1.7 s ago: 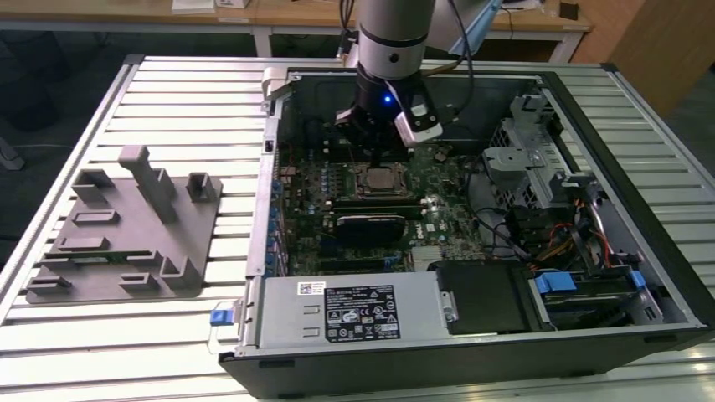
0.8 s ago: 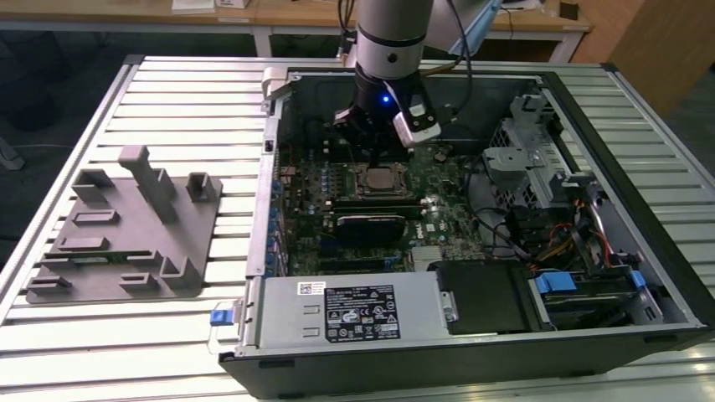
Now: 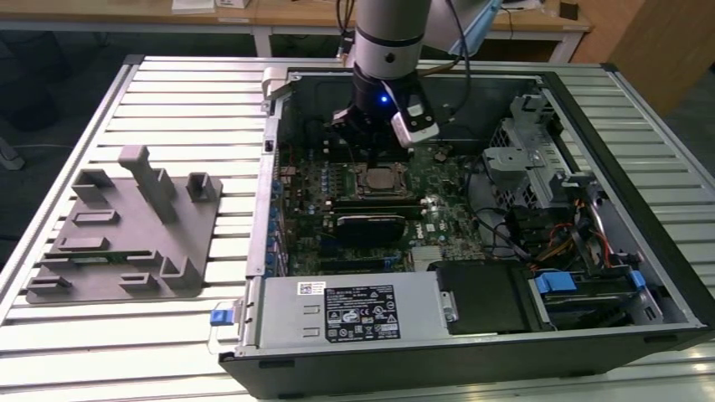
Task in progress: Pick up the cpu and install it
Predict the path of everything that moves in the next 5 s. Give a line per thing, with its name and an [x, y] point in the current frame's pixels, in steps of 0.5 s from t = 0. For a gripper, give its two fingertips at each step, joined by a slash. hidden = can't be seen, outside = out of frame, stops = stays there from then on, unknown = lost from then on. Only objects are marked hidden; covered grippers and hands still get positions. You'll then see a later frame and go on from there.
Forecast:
metal CPU socket lever: [372, 153] [371, 152] [370, 152] [367, 151] [365, 150] [362, 150] [359, 149] [356, 149] [353, 149] stops
gripper: [372, 164]/[371, 164] [370, 164]/[370, 164] [367, 164]/[366, 164] [363, 164]/[363, 164] [361, 164]/[361, 164] [358, 164]/[358, 164] [355, 164]/[355, 164] [350, 164]/[350, 164] [344, 164]/[344, 164] [339, 164]/[339, 164] [338, 164]/[337, 164]

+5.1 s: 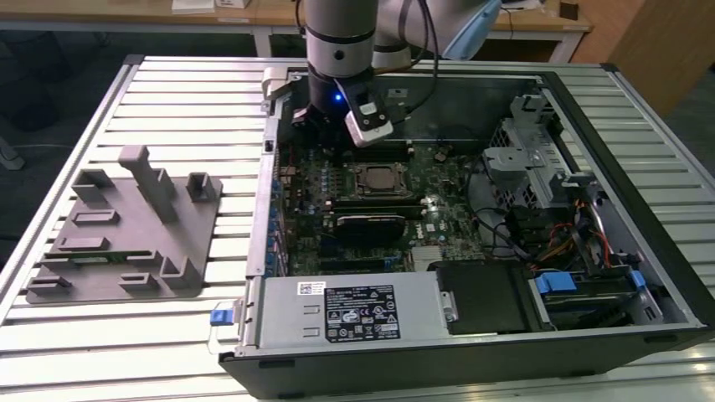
gripper: [338, 163]/[337, 163] [338, 159]/[337, 159] [338, 156]/[337, 155] [337, 150]/[337, 150] [337, 147]/[337, 147] [337, 144]/[336, 144] [337, 140]/[336, 140] [336, 137]/[336, 137] [336, 136]/[336, 136] [340, 136]/[340, 136] [349, 136]/[348, 136]

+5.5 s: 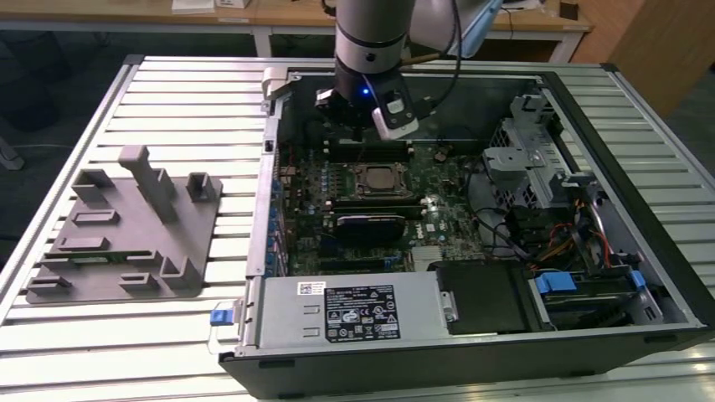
gripper: [358, 136]/[358, 136] [367, 136]/[366, 136] [367, 136]/[367, 136] [368, 137]/[368, 137] [371, 139]/[370, 139] [372, 141]/[371, 141] [372, 144]/[372, 144] [373, 147]/[373, 147] [374, 149]/[373, 149] stops

